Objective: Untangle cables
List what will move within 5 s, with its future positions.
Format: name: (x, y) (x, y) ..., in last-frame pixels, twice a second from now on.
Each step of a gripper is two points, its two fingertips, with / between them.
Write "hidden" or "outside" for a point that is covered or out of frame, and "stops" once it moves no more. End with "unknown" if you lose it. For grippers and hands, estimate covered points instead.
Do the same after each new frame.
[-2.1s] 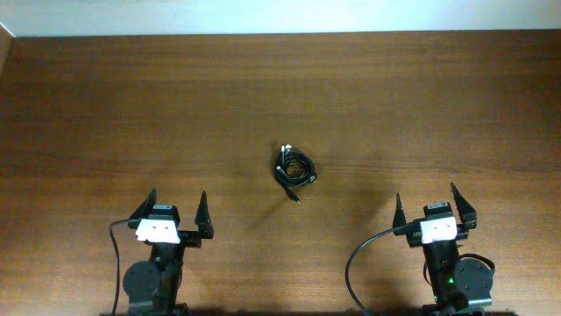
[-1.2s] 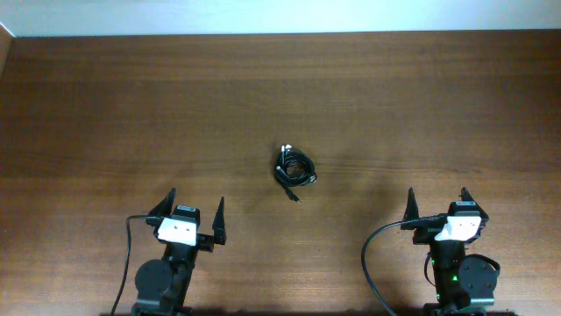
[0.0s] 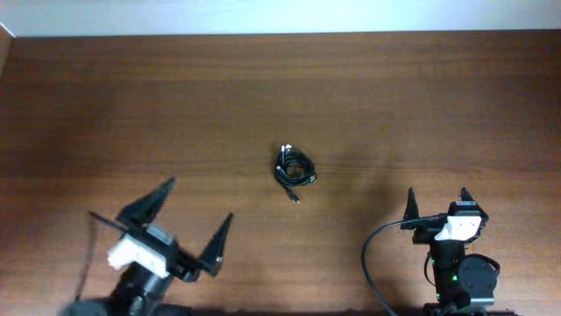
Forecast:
thick black USB cable: (295, 170) (295, 170) (295, 170) (295, 170) (295, 170) (295, 170) (294, 171) (298, 173) (309, 175) (324, 201) (324, 201)
long thin black cable: (295, 169) (295, 169) (295, 169) (295, 169) (295, 169) (295, 169) (294, 169) (296, 170) (302, 170) (311, 193) (312, 194)
coiled thin black cable: (295, 168) (295, 168) (295, 168) (295, 168) (295, 168) (295, 168) (295, 168) (296, 169) (299, 166) (303, 189) (304, 190)
robot's left gripper: (178, 179)/(231, 213) (199, 183)/(244, 207) (202, 182)/(245, 206) (196, 180)/(241, 197) (195, 184)/(239, 190) (196, 183)/(240, 188) (196, 181)/(240, 186) (196, 181)/(240, 186) (206, 173)/(248, 178) (253, 154)/(281, 155) (207, 169)/(246, 157)
robot's right gripper: (412, 190)/(461, 190) (376, 205)/(417, 185) (430, 215)/(487, 192) (380, 207)/(421, 214) (298, 172)/(325, 173) (297, 166)/(311, 167) (301, 169)/(309, 170) (303, 150)/(303, 150) (283, 109)/(283, 109) (265, 77)/(265, 77) (310, 168)/(349, 170)

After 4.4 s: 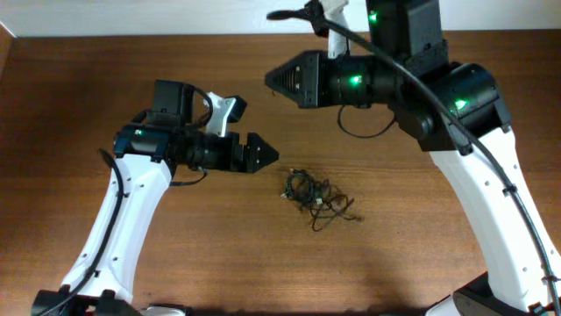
thick black USB cable: (324, 201) (324, 201) (324, 201) (277, 135) (266, 118) (282, 80) (265, 118) (231, 148) (205, 163) (192, 154) (198, 153)
long thin black cable: (311, 193) (312, 194) (313, 194) (283, 129) (308, 140) (311, 149) stops
coiled thin black cable: (303, 189) (304, 190) (305, 190) (283, 130) (309, 141) (313, 148) stops
robot's left gripper: (247, 155)/(277, 156) (217, 169)/(256, 161) (199, 170)/(238, 157) (199, 171)/(238, 158) (221, 166)/(255, 158) (221, 165)/(256, 157) (193, 165)/(222, 143) (205, 156)/(213, 149) (170, 126)/(170, 126) (145, 117)/(145, 117) (171, 113)/(171, 113)
robot's right gripper: (268, 79)/(268, 79) (326, 155)/(369, 156) (294, 190)/(319, 192) (282, 127)/(282, 127) (276, 128)/(277, 128) (321, 63)/(321, 63) (253, 117)/(253, 117) (203, 131)/(204, 131) (264, 115)/(295, 117) (219, 147)/(247, 133) (196, 156)/(211, 141)

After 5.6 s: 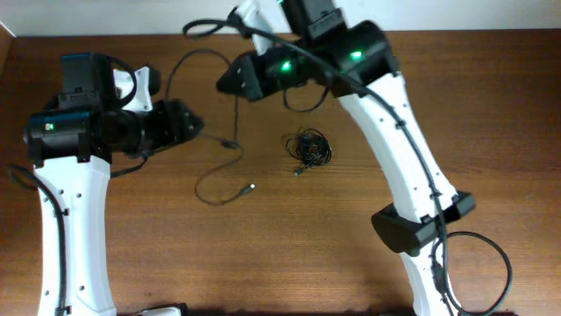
thick black USB cable: (215, 133) (226, 120) (231, 117) (236, 114) (225, 103) (203, 87) (180, 66) (179, 52) (142, 65) (112, 74) (112, 74)
robot's left gripper: (177, 134)/(200, 123) (190, 133)/(218, 131) (186, 120)/(221, 117) (216, 80)/(239, 90) (239, 78)/(239, 78) (177, 80)/(177, 80) outside outside (36, 55)/(80, 44) (109, 84)/(145, 75) (209, 88)/(239, 77)
robot's right gripper: (218, 88)/(218, 88) (210, 52)/(211, 52) outside (208, 7)/(208, 8) (207, 18)/(207, 18) (217, 66)/(247, 84) (267, 97)/(311, 93) (253, 129)/(295, 120) (248, 147)/(290, 136) (245, 162)/(286, 149) (346, 109)/(396, 105)

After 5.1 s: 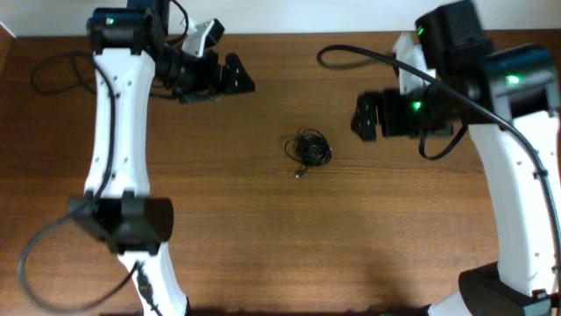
long thin black cable: (311, 149) (311, 149) (311, 149) (311, 149) (311, 149) (311, 149) (311, 149) (311, 149) (311, 154) (311, 159) (311, 162)
coiled thin black cable: (313, 148) (313, 148) (313, 148) (313, 148) (313, 148) (313, 148) (313, 148) (313, 148) (313, 154) (313, 160) (313, 162)
robot's left gripper: (222, 93)/(256, 86) (192, 160)/(240, 166) (199, 215)/(244, 214) (168, 242)/(220, 252) (162, 226)/(215, 235) (177, 205)/(227, 207) (178, 203)/(227, 205) stops
robot's right gripper: (355, 128)/(404, 126) (345, 156)/(388, 157) (312, 136)/(353, 135) (310, 134)/(351, 137) (296, 154)/(320, 150) (294, 164)/(305, 154) (301, 148)/(326, 127) (300, 158)/(312, 148) (299, 162)/(314, 148) (309, 157)/(309, 156) (310, 167)/(325, 157)

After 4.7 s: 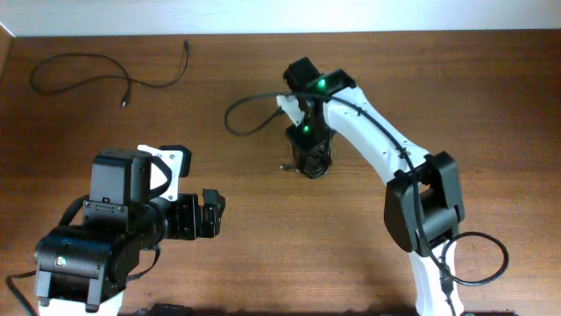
long thin black cable: (311, 162) (311, 162) (287, 156) (257, 149) (271, 139) (297, 129) (305, 128) (302, 132) (274, 121) (327, 173) (333, 196)
coiled thin black cable: (313, 162) (313, 162) (288, 159) (257, 154) (260, 156) (271, 160) (282, 170) (292, 183) (254, 199) (265, 220) (274, 224)
robot's left gripper: (174, 201)/(224, 203) (174, 200)/(224, 202) (174, 200)/(224, 202) (187, 166)/(234, 163) (237, 154)/(261, 147) (198, 170)/(223, 163) (182, 172)/(227, 159) (185, 174)/(230, 161) (185, 178)/(230, 164) (185, 179)/(229, 166) (184, 183)/(229, 170)
robot's right gripper: (302, 149)/(309, 144) (305, 168)/(318, 158) (309, 116)/(309, 116) (253, 118)/(253, 118) (240, 122)/(240, 122) (361, 62)/(361, 62) (354, 10)/(354, 10) (316, 16)/(316, 16) outside (392, 61)/(394, 61) (399, 75)/(462, 75)

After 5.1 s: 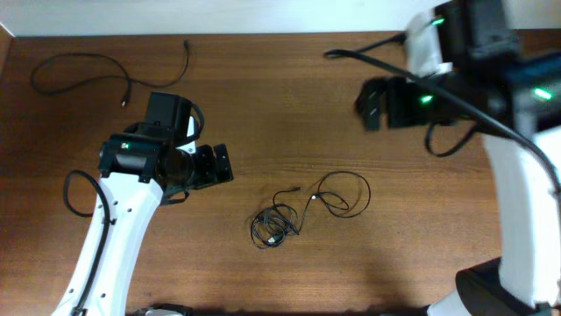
long thin black cable: (331, 198) (325, 201) (319, 204) (288, 160) (282, 158) (301, 122) (319, 86) (288, 156) (300, 143) (313, 129) (340, 162)
coiled thin black cable: (274, 224) (275, 225) (276, 226) (277, 208) (266, 206) (283, 178) (300, 149) (289, 221) (301, 223) (314, 225) (321, 226)
robot's left gripper: (184, 184)/(229, 170) (184, 185)/(229, 172) (184, 184)/(229, 171) (192, 181)/(236, 168) (217, 182)/(256, 167) (238, 179)/(272, 163) (217, 182)/(260, 172) (224, 186)/(265, 176) (226, 177)/(266, 166) (207, 185)/(250, 171) (215, 175)/(256, 163)
robot's right gripper: (361, 106)/(414, 101) (285, 219)/(320, 215) (306, 206)/(306, 206) (276, 108)/(276, 108) (264, 119)/(264, 119) (243, 100)/(243, 100) outside (274, 99)/(274, 99) (311, 26)/(311, 26) (312, 18)/(312, 18) (309, 85)/(309, 86)

